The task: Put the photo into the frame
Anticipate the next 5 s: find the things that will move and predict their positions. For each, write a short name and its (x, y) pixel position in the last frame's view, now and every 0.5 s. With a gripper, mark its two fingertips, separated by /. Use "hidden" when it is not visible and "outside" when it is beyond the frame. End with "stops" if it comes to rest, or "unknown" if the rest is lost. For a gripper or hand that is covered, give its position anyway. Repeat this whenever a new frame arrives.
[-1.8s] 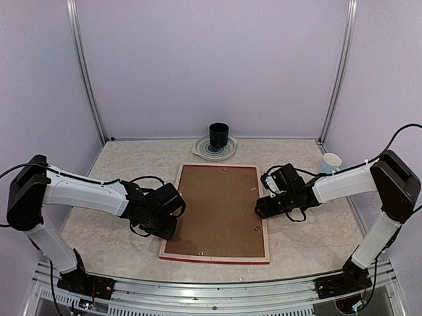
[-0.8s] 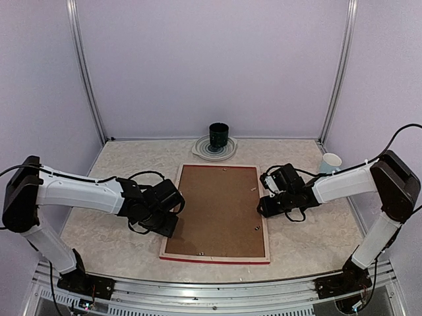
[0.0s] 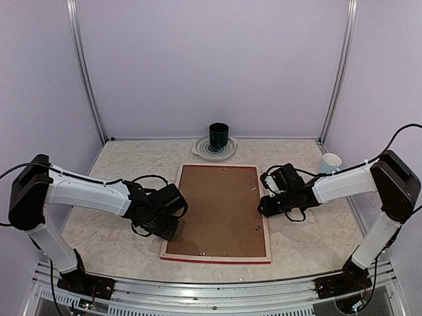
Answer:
robot's left gripper: (161, 228)/(173, 233) (165, 228)/(170, 230) (166, 228)/(170, 229) (160, 206)/(174, 208) (161, 202)/(177, 204) (167, 208)/(180, 210) (165, 209)/(175, 209) stops
robot's right gripper: (259, 209)/(266, 208) (260, 208)/(265, 207) (260, 208)/(266, 207) (259, 206)/(268, 204) (259, 198)/(274, 196) (259, 214)/(276, 212) (256, 227)/(272, 223) (255, 226)/(269, 223) stops

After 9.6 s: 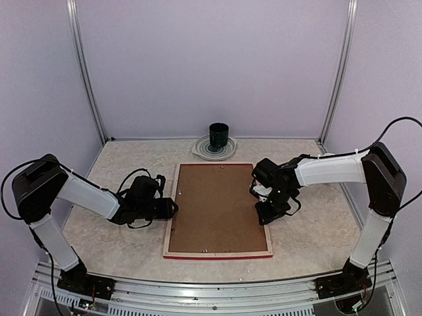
robot's left gripper: (169, 209)/(177, 208) (169, 209)/(178, 208) (165, 214)/(180, 216) (159, 226)/(174, 231) (162, 229)/(173, 232) (165, 229)/(172, 232) (153, 205)/(170, 208) (145, 186)/(167, 186) (151, 190)/(175, 188) (151, 184)/(174, 181) (150, 192)/(172, 189)
robot's right gripper: (262, 223)/(267, 220) (262, 222)/(267, 220) (261, 221)/(266, 219) (260, 221)/(265, 219) (261, 220)/(265, 219) (261, 219)/(264, 218) (251, 203)/(263, 199) (249, 185)/(267, 181) (251, 177)/(271, 174) (254, 180)/(276, 177) (253, 186)/(274, 186)

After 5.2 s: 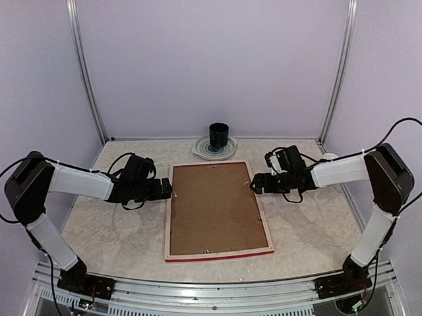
wooden picture frame with brown backing: (214, 210) (214, 210) (214, 210) (216, 211) (220, 214) stops
robot's left gripper: (149, 193)/(171, 189) (154, 198)/(175, 194) (165, 204)/(185, 200) (170, 205)/(191, 203) (173, 210)/(195, 210) (165, 200)/(188, 198) (152, 187)/(176, 186) (160, 194)/(182, 196) (166, 197)/(183, 198) (168, 198)/(182, 199) (170, 198)/(181, 199)
robot's right gripper: (251, 186)/(271, 186) (245, 193)/(263, 194) (241, 194)/(258, 195) (243, 195)/(259, 196) (246, 199)/(263, 199) (246, 191)/(268, 191) (256, 197)/(278, 196) (256, 195)/(277, 194) stops

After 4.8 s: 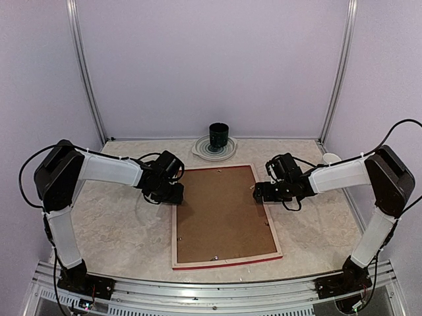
robot's left gripper: (169, 198)/(182, 199) (171, 198)/(180, 199) (172, 198)/(176, 199) (167, 198)/(177, 199) (168, 196)/(179, 197) (171, 198)/(176, 198) (169, 197)/(177, 198) (154, 197)/(177, 197) (157, 202)/(179, 202) (158, 199)/(178, 199) (160, 198)/(179, 197)
robot's right gripper: (254, 195)/(275, 194) (254, 195)/(274, 195) (253, 195)/(274, 195) (253, 196)/(273, 195) (253, 197)/(273, 196) (253, 197)/(272, 197) (253, 197)/(273, 196) (255, 185)/(276, 186) (251, 181)/(272, 184) (250, 187)/(270, 189) (254, 191)/(271, 192)

